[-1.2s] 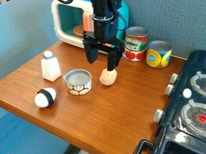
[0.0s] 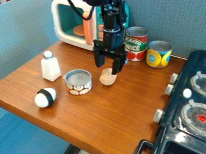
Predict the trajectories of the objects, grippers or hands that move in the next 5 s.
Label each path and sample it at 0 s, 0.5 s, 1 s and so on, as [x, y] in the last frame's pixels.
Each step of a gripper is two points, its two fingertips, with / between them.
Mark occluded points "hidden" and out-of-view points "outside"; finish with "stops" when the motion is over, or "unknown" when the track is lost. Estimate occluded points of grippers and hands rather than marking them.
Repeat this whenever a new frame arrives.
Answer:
beige toy potato: [108, 77] [111, 77] [114, 77] [117, 77] [128, 79] [142, 81] [142, 85] [141, 87] [138, 87] [134, 87] [139, 88]
black robot gripper: [99, 67]/[115, 74] [104, 70]/[118, 77] [108, 73]/[121, 79] [112, 76]/[125, 82] [124, 78]/[136, 83] [137, 79]/[150, 85] [137, 83]/[150, 90] [134, 87]/[149, 93] [121, 84]/[137, 88] [91, 73]/[106, 78] [73, 70]/[88, 78]

